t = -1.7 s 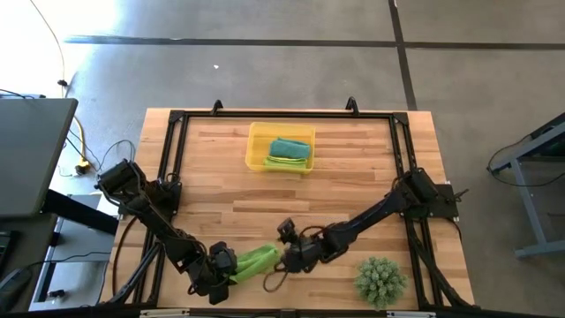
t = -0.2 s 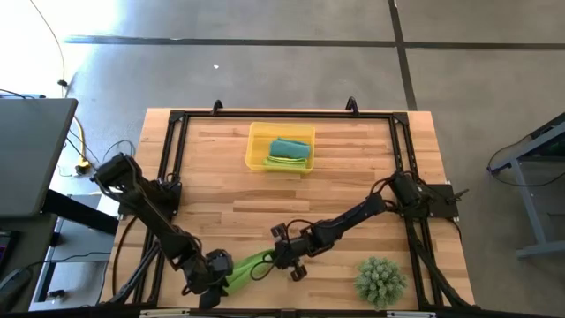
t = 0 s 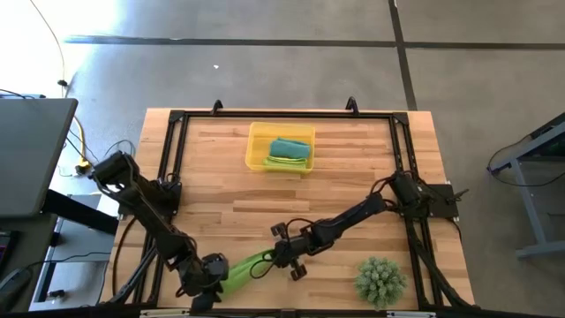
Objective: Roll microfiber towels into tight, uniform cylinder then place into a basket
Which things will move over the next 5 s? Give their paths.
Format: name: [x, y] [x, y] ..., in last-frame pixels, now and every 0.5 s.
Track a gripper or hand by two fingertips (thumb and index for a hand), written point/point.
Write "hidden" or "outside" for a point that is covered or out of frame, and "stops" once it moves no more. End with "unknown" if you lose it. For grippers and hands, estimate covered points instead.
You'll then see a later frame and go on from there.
green microfiber towel: [246, 272] [250, 267] [253, 263] [255, 263] [254, 264] [253, 264] [256, 260] [261, 255] [266, 244] [271, 208] [278, 152]
robot's left gripper: [223, 292]/[221, 301] [242, 272]/[241, 281] [244, 266]/[244, 275] [244, 263]/[245, 272] [245, 263]/[245, 272] [247, 260]/[248, 268] [258, 249]/[259, 258] [255, 258]/[255, 267] [244, 263]/[243, 273] [241, 262]/[239, 272] [242, 249]/[240, 258]
robot's right gripper: [276, 255]/[276, 254] [277, 257]/[277, 256] [278, 258]/[277, 254] [284, 246]/[282, 241] [259, 269]/[252, 256] [259, 272]/[252, 259] [264, 263]/[258, 250] [269, 255]/[267, 248] [269, 251]/[269, 250] [274, 211]/[274, 210] [281, 147]/[281, 146]

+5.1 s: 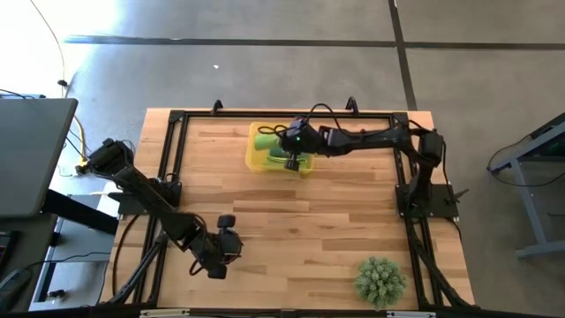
green microfiber towel: [280, 141] [283, 150] [284, 154] stops
robot's left gripper: [243, 246]/[241, 256] [247, 240]/[245, 249] [248, 239]/[247, 249] [249, 238]/[248, 248] [249, 206]/[248, 216] [221, 168]/[223, 177] [211, 165]/[214, 173] [231, 185]/[232, 193] stops
robot's right gripper: [281, 144]/[281, 143] [282, 150]/[282, 150] [284, 156]/[285, 152] [288, 162]/[291, 149] [317, 169]/[320, 155] [334, 183]/[336, 171] [340, 181]/[342, 169] [339, 181]/[341, 170] [339, 184]/[341, 172] [342, 188]/[344, 176] [347, 185]/[349, 173]

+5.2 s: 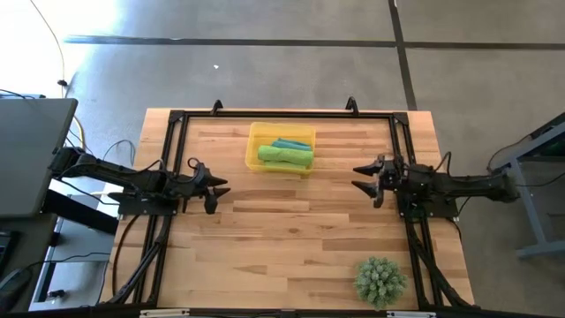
robot's left gripper: [228, 183]/[231, 189] [225, 167]/[228, 173] [215, 149]/[218, 153] [208, 137]/[211, 140] [203, 132]/[207, 134] stops
robot's right gripper: [350, 181]/[352, 170] [354, 173]/[356, 161] [358, 152]/[364, 144] [373, 132]/[382, 127] [382, 125]/[392, 122] stops

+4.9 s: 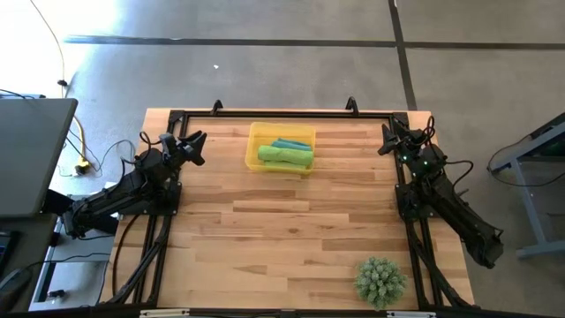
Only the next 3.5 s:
human hand: outside outside outside [0, 302]/[8, 294] [0, 290]/[11, 283] [0, 281]/[13, 274] stops

